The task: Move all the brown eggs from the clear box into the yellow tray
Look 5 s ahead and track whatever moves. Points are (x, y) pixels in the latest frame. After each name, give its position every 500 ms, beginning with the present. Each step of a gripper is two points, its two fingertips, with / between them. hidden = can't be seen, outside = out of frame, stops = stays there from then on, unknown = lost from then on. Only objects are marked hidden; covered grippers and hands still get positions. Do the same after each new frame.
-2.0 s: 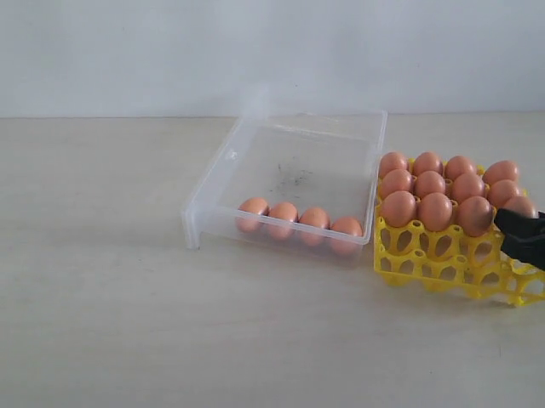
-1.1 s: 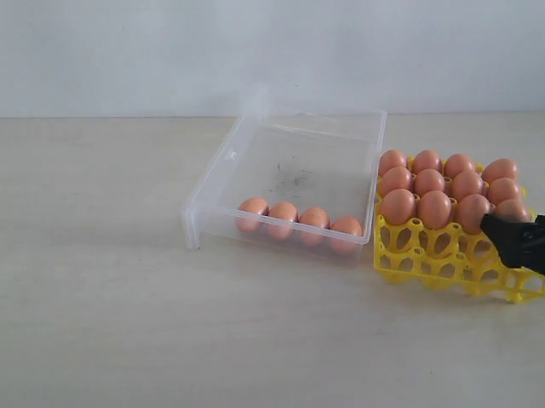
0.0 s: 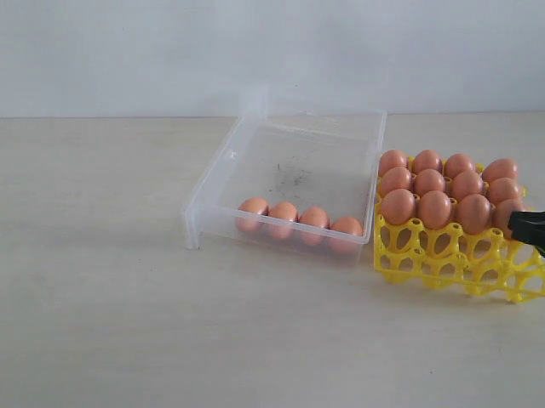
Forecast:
brown egg: (252, 214) (252, 214) (252, 214) (252, 214) (252, 214) (252, 214) (252, 214) (252, 214) (252, 214) (245, 212) (241, 211)
robot's right gripper: (515, 218)/(515, 218) (519, 231)/(519, 231) (520, 236)/(520, 236) (433, 127)/(433, 127) (283, 114)/(312, 105) (297, 137)/(298, 136) (476, 24)/(476, 24) (293, 117)/(309, 115) (272, 203)/(303, 204) (263, 213)/(294, 215) (263, 217)/(291, 215)

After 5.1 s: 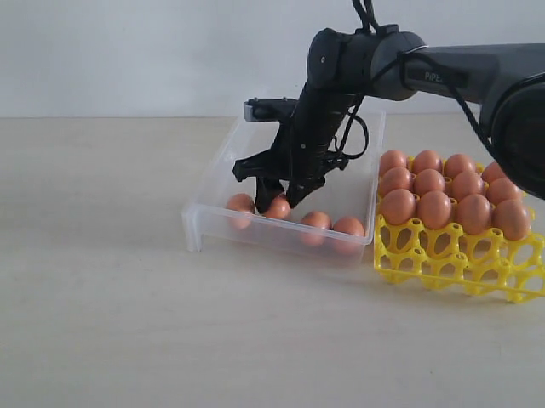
brown egg: (276, 209) (322, 186) (369, 163) (396, 186) (402, 216) (403, 225) (399, 227) (396, 231) hidden hidden (397, 231)
brown egg: (240, 211) (242, 214) (244, 216) (254, 214) (274, 213) (288, 213) stops
robot's right gripper: (262, 206)/(287, 202) (286, 141)/(311, 134) (317, 117)/(341, 109) (382, 226)/(405, 210) (391, 243)/(414, 229) (391, 232)/(414, 220) (388, 237)/(411, 224) (389, 225)/(420, 208) (369, 240)/(369, 240) (290, 205)/(291, 202) (331, 131)/(331, 131)

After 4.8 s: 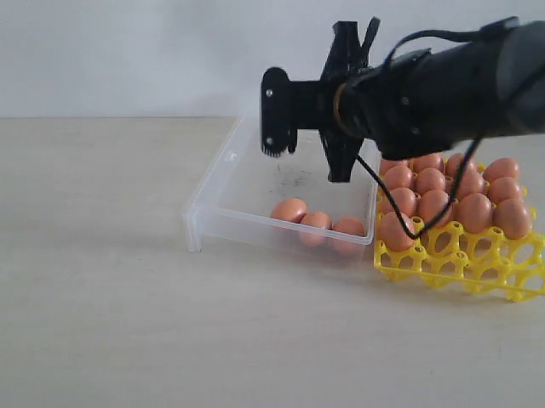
brown egg: (288, 213) (288, 213) (288, 213) (288, 213) (285, 213) (283, 212) (291, 210) (254, 173) hidden hidden (355, 134)
brown egg: (315, 229) (315, 229) (315, 229) (315, 229) (315, 229) (314, 229) (310, 229) (304, 226) (312, 228) stops
robot's right gripper: (322, 103)/(322, 103) (271, 127)/(273, 125) (287, 209)/(281, 197) (292, 205)/(274, 175) (288, 215)/(272, 184) (280, 221)/(270, 190) (274, 223)/(274, 199) (229, 170)/(246, 157) (280, 138)/(296, 118) (258, 51)/(288, 45) (348, 136)/(369, 128)

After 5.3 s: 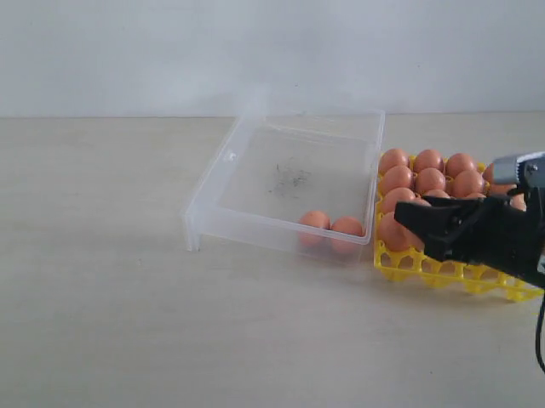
brown egg: (417, 216) (430, 220) (436, 224) (433, 226) stops
robot's right gripper: (398, 209)/(419, 203) (432, 216)/(459, 210) (414, 216)/(437, 210) (407, 217)/(435, 210) (416, 188)/(451, 178) (438, 234)/(438, 234) (409, 250)/(409, 250) (307, 160)/(307, 159) (369, 127)/(369, 127) (285, 170)/(294, 169) (283, 200)/(327, 200)

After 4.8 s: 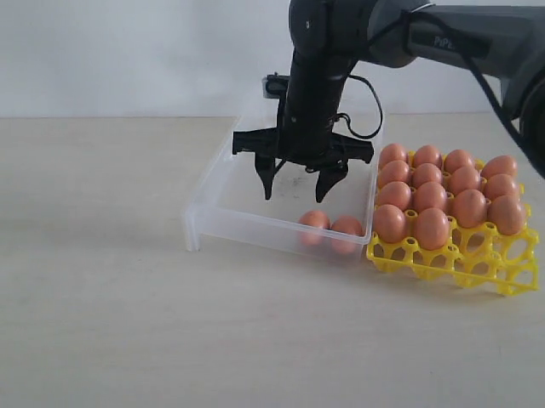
brown egg: (507, 215) (509, 215) (516, 214) (516, 214) (516, 214) (518, 213) (527, 208) stops
brown egg: (389, 224) (393, 225) (406, 231) (406, 231) (406, 231) (410, 232) (427, 237) stops
brown egg: (432, 229) (435, 230) (446, 234) (446, 234) (446, 234) (449, 234) (465, 235) stops
brown egg: (313, 228) (315, 231) (321, 243) (323, 244) (321, 246) (320, 246) (336, 241) (313, 239) (287, 238) (291, 236) (281, 239)
brown egg: (347, 235) (350, 239) (361, 252) (359, 251) (361, 251) (365, 248) (379, 235) (378, 234) (370, 232) (376, 235) (376, 235)
clear plastic box: (290, 184) (292, 186) (299, 198) (298, 197) (298, 197) (300, 197) (310, 198) stops
yellow egg tray: (453, 224) (455, 225) (464, 226) (464, 226) (464, 226) (466, 226) (475, 224) stops
robot's right gripper: (269, 194)/(314, 196) (293, 222)/(337, 222) (295, 242)/(339, 241) (304, 208)/(350, 203) (290, 238)/(338, 240) (296, 251)/(335, 252) (319, 246)/(359, 234) (286, 225)/(326, 229) (281, 219)/(321, 224) (321, 193)/(353, 171) (300, 219)/(315, 186)

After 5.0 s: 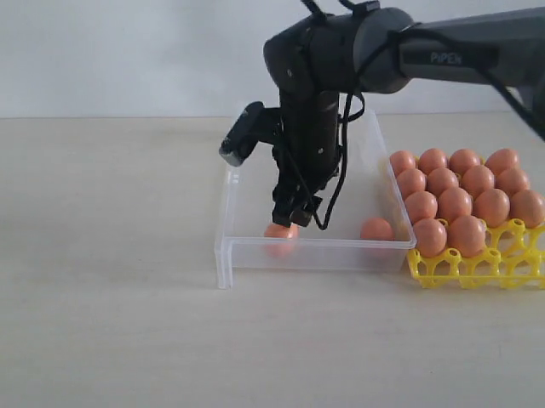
brown egg: (281, 239) (270, 240) (274, 241) (279, 250) (273, 251) (275, 255) (283, 217) (290, 148) hidden (336, 158) (444, 88)
brown egg: (376, 235) (376, 235) (378, 236) (380, 241) (379, 245) (380, 248) stops
clear plastic box: (311, 198) (311, 198) (309, 201) (308, 206) (307, 211) stops
robot's right gripper: (300, 219)/(315, 186) (238, 209)/(265, 184) (246, 232)/(284, 221) (263, 245)/(284, 217) (277, 261)/(287, 229) (265, 275)/(276, 244) (260, 280)/(271, 254) (252, 166)/(274, 149) (348, 90)/(380, 76) (329, 174)/(343, 153) (414, 93)/(446, 87)

